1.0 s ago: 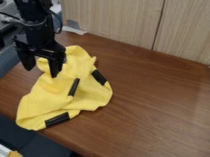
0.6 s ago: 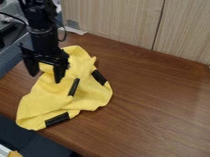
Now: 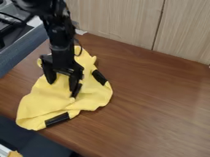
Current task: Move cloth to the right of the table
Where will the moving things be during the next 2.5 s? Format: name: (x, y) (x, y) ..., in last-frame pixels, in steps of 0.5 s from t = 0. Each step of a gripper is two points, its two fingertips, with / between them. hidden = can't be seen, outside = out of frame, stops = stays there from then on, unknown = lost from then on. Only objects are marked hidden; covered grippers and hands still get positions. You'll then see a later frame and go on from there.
yellow cloth with black tape: (65, 90) (74, 87) (101, 81) (125, 85) (130, 89) (132, 92)
black robot gripper: (51, 84)/(73, 91) (63, 83)/(84, 91) (91, 74)/(111, 83) (114, 75)/(133, 86) (116, 68)/(136, 78) (113, 59)/(134, 69)

